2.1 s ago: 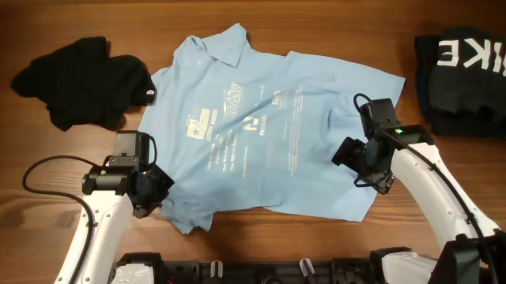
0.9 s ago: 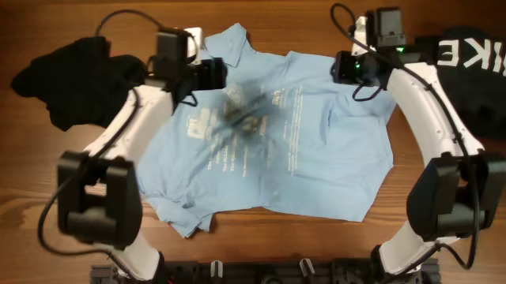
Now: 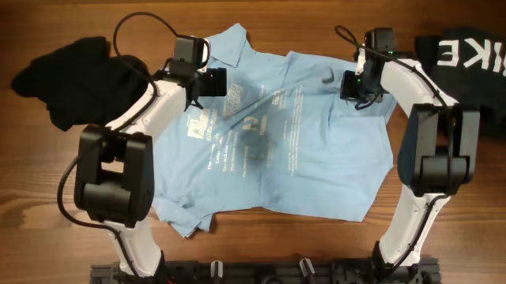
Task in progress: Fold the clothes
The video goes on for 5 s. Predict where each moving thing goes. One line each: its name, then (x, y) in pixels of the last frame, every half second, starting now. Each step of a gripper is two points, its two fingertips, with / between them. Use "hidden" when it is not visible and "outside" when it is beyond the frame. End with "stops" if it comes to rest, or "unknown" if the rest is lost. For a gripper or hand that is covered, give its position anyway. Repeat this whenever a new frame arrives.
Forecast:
light blue t-shirt: (265, 133) (266, 130) (272, 123) stops
robot's left gripper: (191, 78)/(222, 80) (166, 63)/(201, 60) (166, 71)/(200, 67) (132, 102)/(168, 86) (133, 155)/(169, 131) (174, 204)/(202, 182) (183, 217)/(200, 201) (179, 201)/(186, 186) (179, 204)/(187, 185) (181, 195)/(183, 191) (177, 197)/(184, 180)
robot's right gripper: (349, 96)/(349, 96) (347, 66)/(349, 66) (345, 56)/(366, 60) (352, 37)/(388, 47) (385, 104)/(426, 132) (357, 164)/(389, 193) (352, 182)/(378, 210) (374, 181)/(381, 210) (365, 189)/(373, 216) (364, 190)/(364, 191) (356, 172)/(367, 198)

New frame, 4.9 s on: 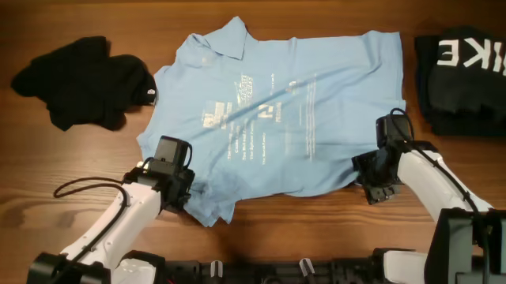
light blue t-shirt: (274, 119) (274, 119) (273, 122) (273, 131) (273, 125) (274, 112) stops
robot's left gripper: (178, 197)/(184, 180) (177, 196)/(183, 183) (183, 193)/(183, 193) (168, 197)/(168, 197) (159, 172)/(159, 171) (169, 126)/(169, 126) (163, 114)/(163, 114) (155, 116)/(169, 99) (147, 111)/(179, 90) (168, 120)/(186, 112) (175, 117)/(181, 115)
robot's right gripper: (357, 173)/(367, 197) (359, 176)/(360, 177) (357, 183)/(357, 183) (368, 202)/(368, 202) (371, 176)/(372, 176) (363, 148)/(363, 148) (365, 134)/(365, 134) (366, 129)/(373, 136) (363, 102)/(394, 124) (371, 139)/(371, 139) (363, 135)/(363, 135)

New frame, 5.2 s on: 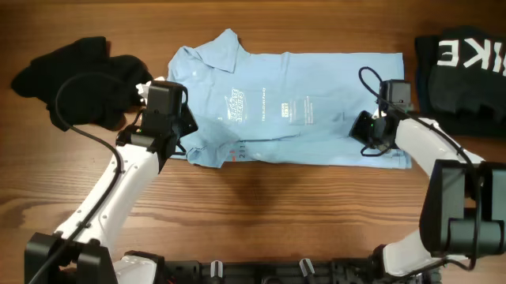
robot's left gripper: (175, 117)/(180, 115) (175, 117)/(180, 115) (176, 124)/(186, 120) (182, 37)/(196, 32) (198, 35)/(205, 26) (203, 52)/(208, 42) (193, 65)/(200, 51) (197, 55)/(202, 44) (197, 50)/(197, 50) (189, 49)/(189, 49) (191, 65)/(191, 65)
robot's right gripper: (359, 135)/(360, 135) (363, 139)/(363, 139) (372, 136)/(379, 140) (386, 40)/(419, 54) (380, 34)/(399, 56) (381, 31)/(399, 55) (381, 32)/(399, 56) (380, 34)/(399, 57) (383, 40)/(396, 55) (388, 40)/(403, 61) (385, 44)/(399, 64)

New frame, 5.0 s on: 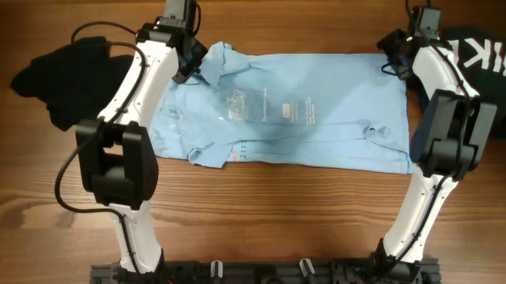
light blue t-shirt: (276, 110) (276, 110) (276, 110) (275, 112) (275, 118) (272, 132) (270, 136) stops
robot's left gripper: (191, 64)/(191, 64) (191, 67)/(191, 67) (190, 68)/(190, 68) (186, 68)/(186, 68) (165, 68)/(165, 68) (155, 91)/(155, 91) (143, 111)/(162, 106) (136, 98)/(171, 85) (148, 90)/(188, 74) stops
robot's right gripper: (385, 44)/(399, 64) (385, 57)/(394, 68) (391, 67)/(391, 67) (390, 81)/(390, 81) (402, 80)/(402, 80) (400, 107)/(400, 107) (385, 114)/(412, 123) (399, 103)/(429, 124) (417, 109)/(455, 131) (387, 129)/(417, 148) (382, 130)/(409, 144)

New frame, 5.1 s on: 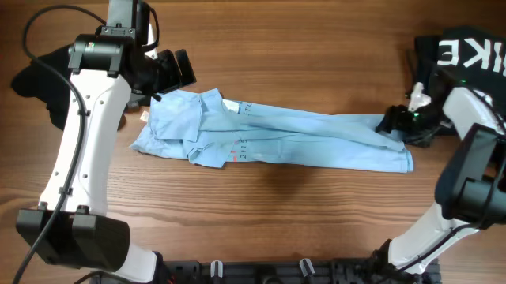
light blue t-shirt: (270, 136) (270, 136) (274, 134) (271, 132) (256, 132) (242, 131) stops
robot's left gripper: (152, 91)/(191, 76) (152, 91)/(191, 76) (153, 76)/(192, 61) (153, 69)/(192, 54) (153, 71)/(192, 56) (153, 71)/(192, 56) (153, 71)/(192, 56) (147, 90)/(186, 75) (141, 116)/(175, 105) (159, 124)/(185, 119) (148, 123)/(174, 117)
robot's right gripper: (378, 131)/(400, 140) (382, 139)/(383, 140) (393, 127)/(395, 127) (349, 117)/(350, 117) (307, 124)/(309, 124) (260, 120)/(285, 121) (267, 130)/(287, 131) (256, 129)/(280, 129) (270, 126)/(297, 126) (270, 127)/(297, 126) (276, 124)/(302, 125)

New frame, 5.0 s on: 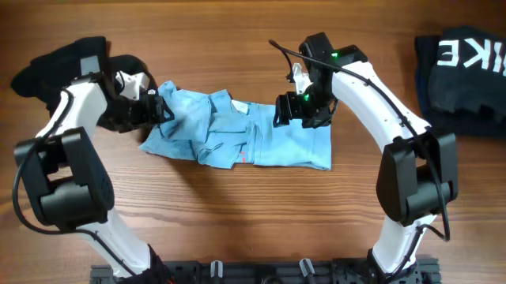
light blue t-shirt: (239, 132) (239, 132) (226, 131) (227, 129) (244, 129) (255, 131) (263, 133) (263, 133) (263, 133) (270, 133) (279, 134)
robot's left gripper: (148, 123)/(174, 117) (170, 124)/(186, 121) (175, 128)/(175, 127) (171, 121)/(171, 121) (234, 101)/(234, 101) (266, 108)/(266, 108) (272, 110)/(307, 123) (185, 69)/(222, 60) (171, 72)/(208, 60) (170, 75)/(207, 62) (167, 75)/(204, 63)
robot's right gripper: (276, 124)/(302, 125) (301, 106)/(327, 109) (333, 93)/(359, 99) (333, 94)/(359, 100) (331, 97)/(358, 103) (331, 98)/(358, 104) (331, 97)/(358, 104) (296, 113)/(321, 116) (277, 135)/(293, 137) (298, 136)/(298, 136) (317, 135)/(317, 135)

